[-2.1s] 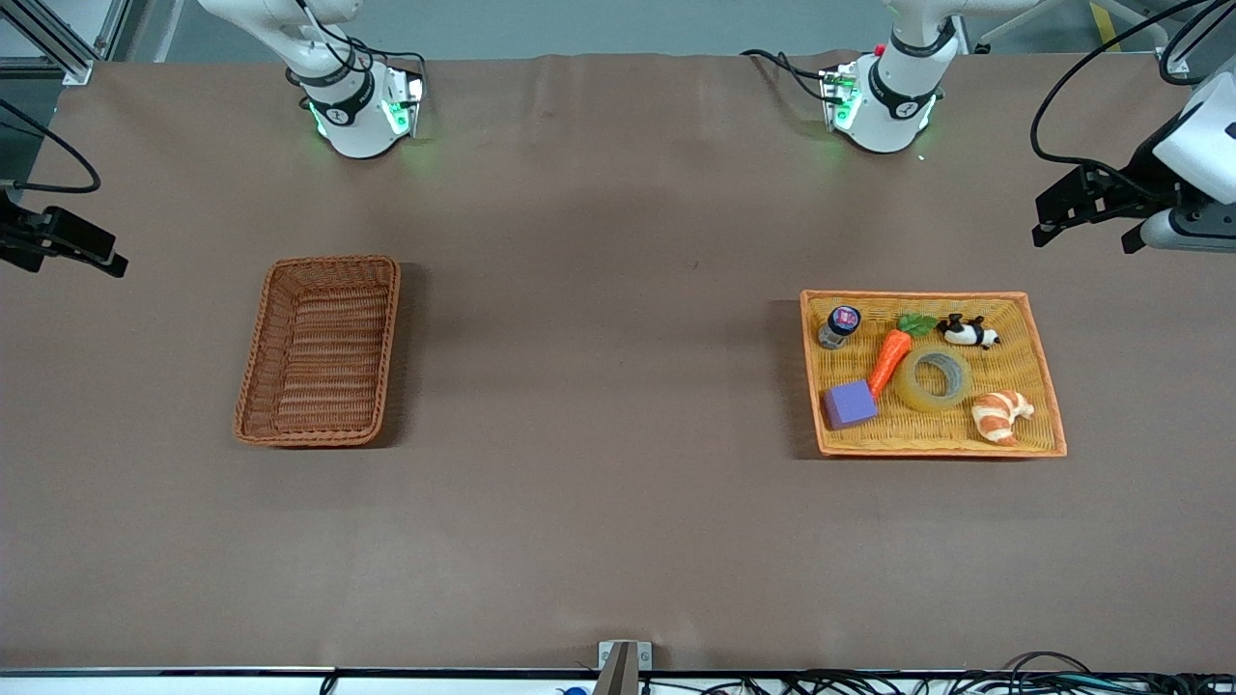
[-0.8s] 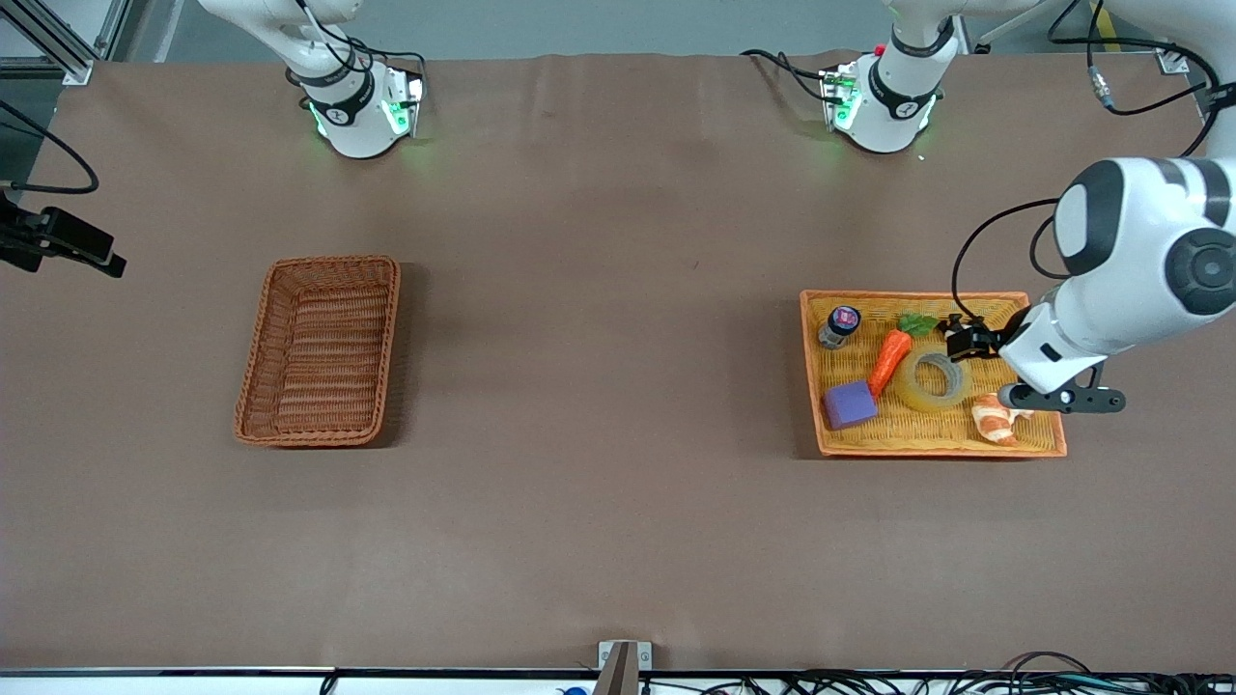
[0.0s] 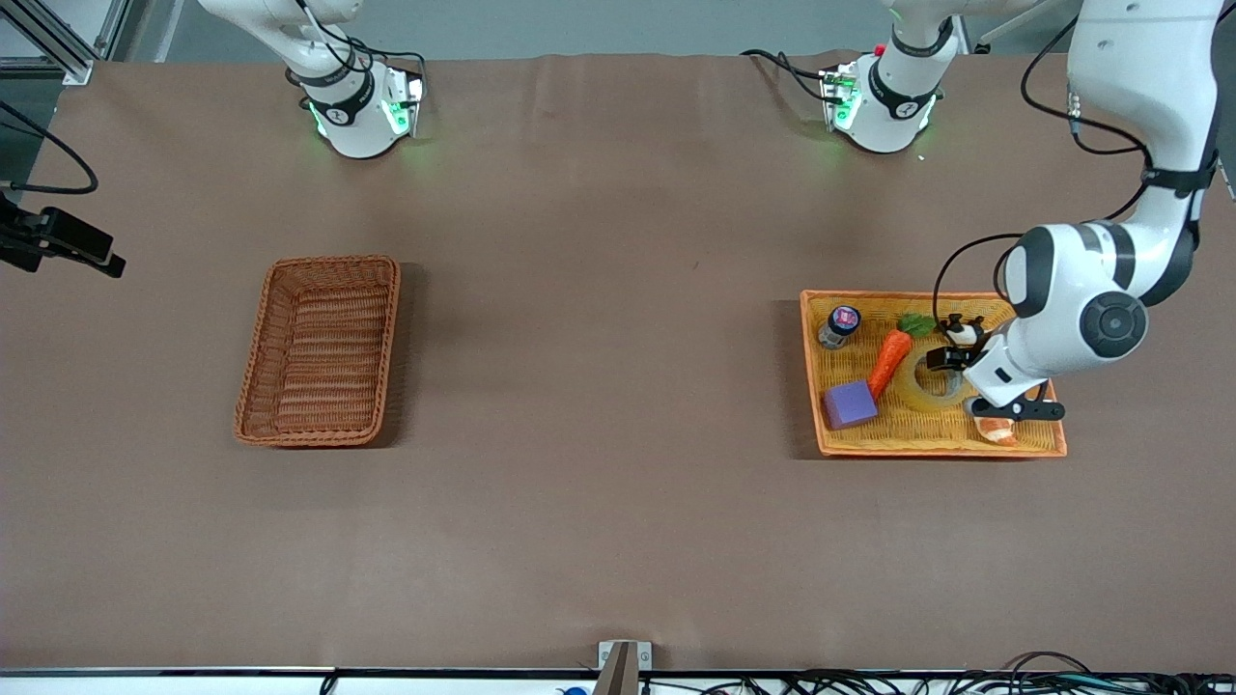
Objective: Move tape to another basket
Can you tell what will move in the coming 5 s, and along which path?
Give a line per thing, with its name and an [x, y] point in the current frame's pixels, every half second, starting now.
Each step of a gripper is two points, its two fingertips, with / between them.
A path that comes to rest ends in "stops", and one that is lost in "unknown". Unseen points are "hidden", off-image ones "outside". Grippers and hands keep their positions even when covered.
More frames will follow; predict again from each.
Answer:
yellow tape roll: [933, 378] [931, 378] [884, 357] [828, 334] [703, 333] [578, 332] [527, 338] [543, 351] stops
robot's left gripper: [934, 366]/[985, 368] [940, 373]/[962, 373] [973, 374]/[987, 374] [852, 339]/[867, 341] [675, 309]/[689, 309] [579, 319]/[591, 320] [543, 334]/[556, 335] [548, 329]/[597, 331] [629, 305]/[692, 300] [766, 323]/[838, 319] [941, 304]/[1019, 305]
robot's right gripper: [40, 264]/[118, 269] [40, 264]/[118, 269] [41, 264]/[118, 269] [40, 264]/[117, 269] [37, 265]/[114, 270] [37, 266]/[114, 271] [35, 271]/[112, 278] [45, 287]/[120, 293] [228, 346]/[297, 340] [432, 361]/[490, 353] [483, 367]/[534, 358]

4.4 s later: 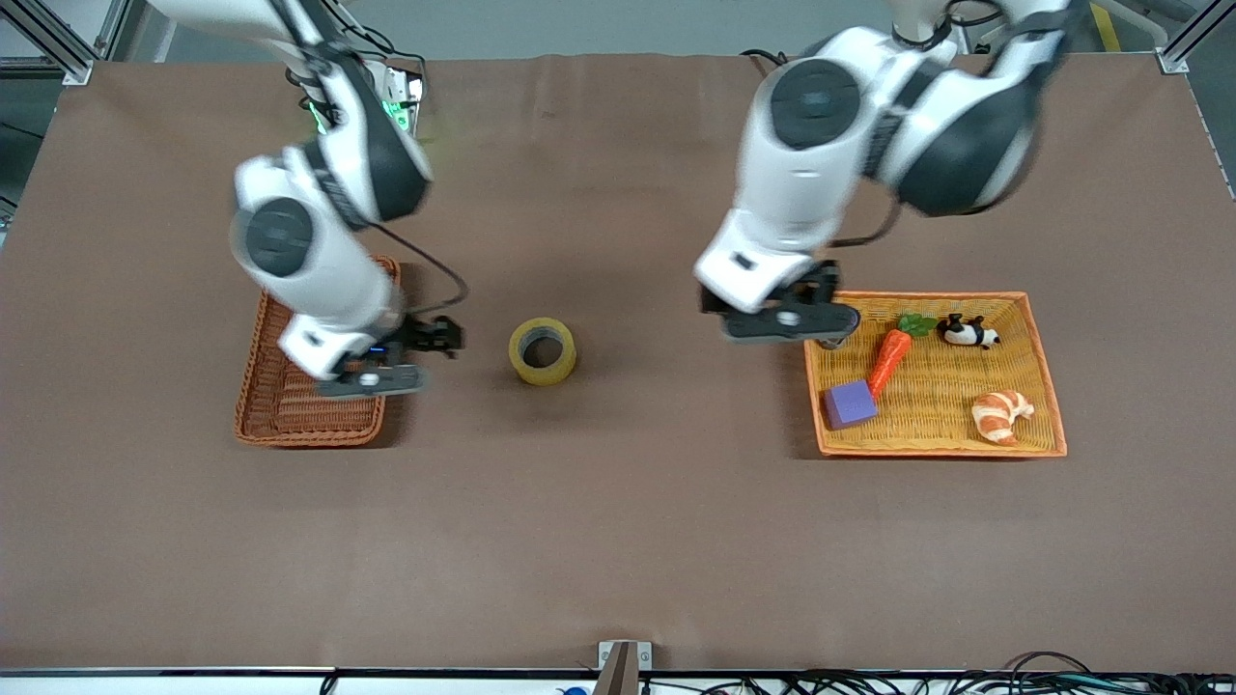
yellow tape roll: [543, 351] [543, 351] [543, 351] [543, 351] [543, 351] [489, 354] [407, 359] [324, 364] [307, 363] [319, 361] [326, 359]
robot's left gripper: [723, 318]/[791, 314] [891, 320]/[967, 317] [1006, 273]/[1084, 272] [1012, 265]/[1087, 267] [1015, 280]/[1091, 281] [1013, 282]/[1090, 284] [1011, 286]/[1088, 288] [1011, 292]/[1088, 294] stops
robot's right gripper: [386, 358]/[447, 351] [478, 367]/[530, 358] [489, 366]/[539, 355] [502, 357]/[549, 345] [509, 359]/[533, 353] [493, 357]/[505, 355] [336, 366]/[350, 367] [263, 367]/[276, 368] [285, 356]/[296, 357] [292, 352]/[306, 353] [257, 354]/[304, 357]

